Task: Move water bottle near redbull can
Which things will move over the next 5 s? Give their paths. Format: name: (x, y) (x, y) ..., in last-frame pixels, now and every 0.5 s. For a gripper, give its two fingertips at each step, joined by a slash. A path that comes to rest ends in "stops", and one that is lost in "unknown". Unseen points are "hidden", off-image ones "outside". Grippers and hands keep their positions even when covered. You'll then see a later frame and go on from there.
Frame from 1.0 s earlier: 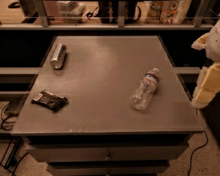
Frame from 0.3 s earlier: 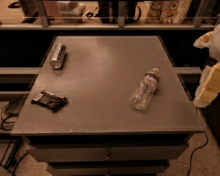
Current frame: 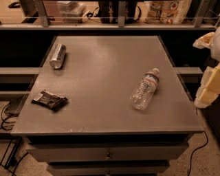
clear plastic water bottle: (145, 89) (145, 89) (145, 89) (145, 89) (145, 89) (145, 89) (145, 89) (144, 89) (142, 87) (142, 83) (137, 84)
robot gripper: (197, 105)/(194, 45) (186, 102)/(189, 49) (169, 98)/(186, 55) (164, 94)/(190, 60) (159, 88)/(190, 64) (147, 85)/(183, 71) (134, 85)/(174, 78) (126, 87)/(165, 82) (122, 92)/(159, 88) (130, 94)/(157, 88) (132, 93)/(152, 88)

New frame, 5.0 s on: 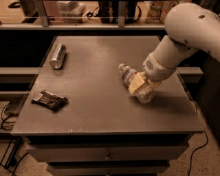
clear plastic water bottle: (137, 84) (142, 69) (143, 54) (139, 53) (128, 49) (109, 46) (97, 49) (95, 50) (91, 51) (82, 53) (76, 54)
robot gripper: (132, 93)/(152, 88) (137, 81)/(157, 75) (139, 67)/(157, 62) (135, 66)/(154, 61) (124, 62)/(143, 58) (106, 59)/(123, 55) (92, 59)/(109, 56) (90, 60)/(106, 58) (86, 62)/(103, 61) (76, 62)/(93, 64) (68, 62)/(86, 65)

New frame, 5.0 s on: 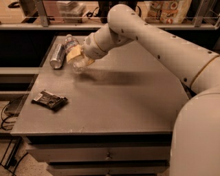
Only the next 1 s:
clear plastic water bottle: (76, 54) (72, 56) (70, 57)
robot gripper: (68, 62)/(86, 65) (64, 64)/(82, 66) (60, 63)/(81, 66)

